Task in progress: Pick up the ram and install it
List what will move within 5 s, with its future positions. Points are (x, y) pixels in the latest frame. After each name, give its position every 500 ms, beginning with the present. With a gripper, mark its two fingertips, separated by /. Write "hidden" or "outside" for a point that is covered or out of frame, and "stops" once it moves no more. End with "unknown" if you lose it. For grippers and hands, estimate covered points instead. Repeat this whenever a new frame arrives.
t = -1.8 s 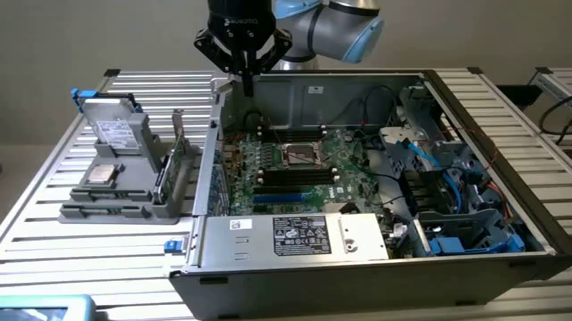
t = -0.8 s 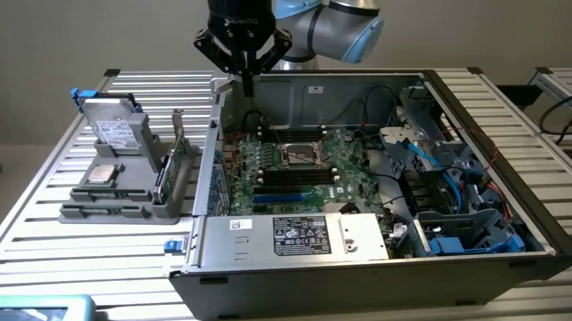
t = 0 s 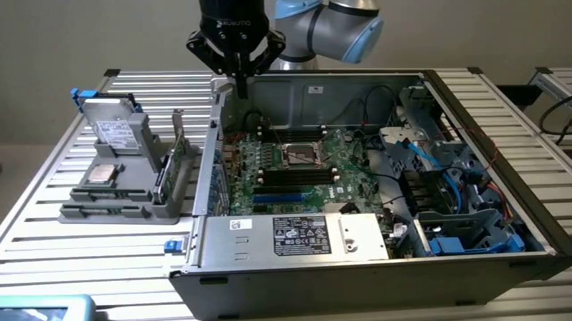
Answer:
gripper: (241, 95)/(240, 95) (226, 97)/(226, 97) (211, 99)/(210, 99) (195, 100)/(195, 100) (180, 106)/(180, 106) (168, 115)/(167, 115) (155, 123)/(155, 123) (143, 131)/(143, 131) (130, 137)/(129, 137) (116, 141)/(115, 141) (102, 143)/(101, 143)

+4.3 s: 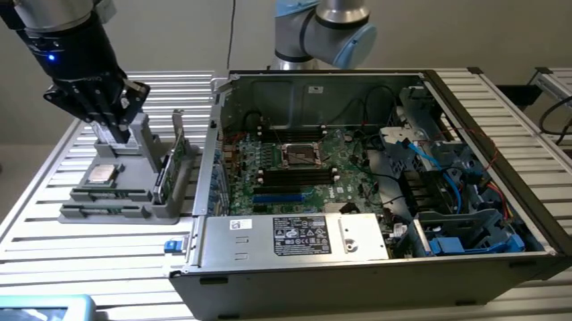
gripper: (121, 139)/(121, 139) (107, 142)/(107, 142) (93, 145)/(93, 145) (86, 148)/(85, 148) (79, 151)/(79, 151) stops

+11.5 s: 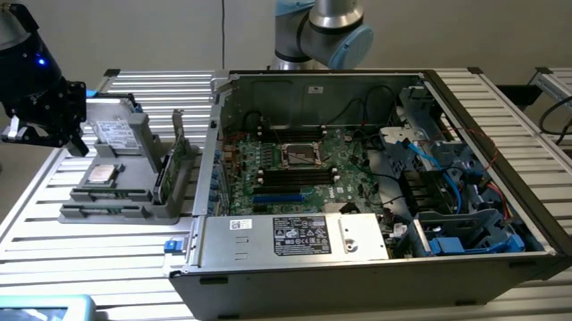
gripper: (81, 153)/(81, 153) (81, 153)/(80, 153) (80, 153)/(80, 153) (82, 152)/(79, 155) (85, 148)/(75, 160) (86, 150)/(74, 165) (86, 156)/(74, 171) (87, 160)/(76, 175) (88, 163)/(78, 179) (90, 165)/(80, 181) (93, 168)/(83, 183)

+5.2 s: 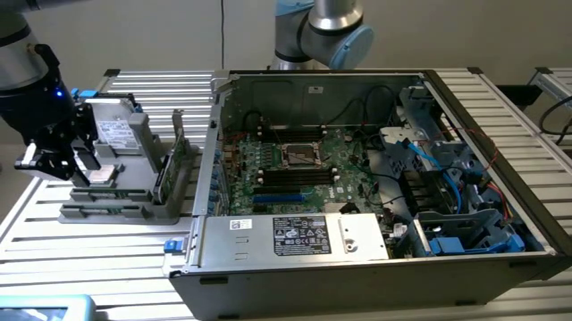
gripper: (94, 169)/(83, 185) (96, 173)/(86, 188) (98, 177)/(89, 192) (100, 180)/(91, 196) (104, 185)/(95, 201) (107, 190)/(99, 205) (109, 192)/(101, 208) (111, 193)/(104, 209) (113, 196)/(106, 212) stops

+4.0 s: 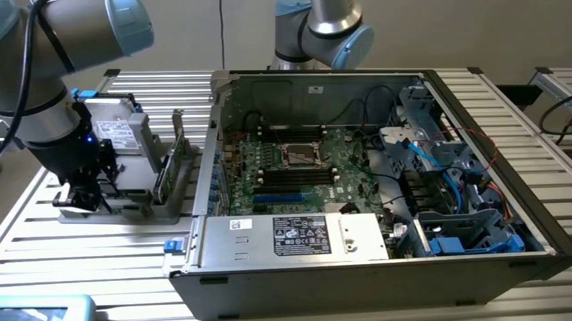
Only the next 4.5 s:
green RAM stick: (104, 210) (104, 210) (104, 210) (104, 210) (104, 210) (104, 210) (104, 210) (99, 204) (94, 198) (86, 188)
gripper: (113, 196)/(106, 212) (115, 198)/(108, 214) (115, 198)/(108, 213) (115, 198)/(107, 214) (115, 199)/(108, 215) (115, 202)/(109, 214) (112, 206)/(111, 209) (106, 200)/(106, 201) (100, 192)/(100, 194) (94, 184)/(94, 185)

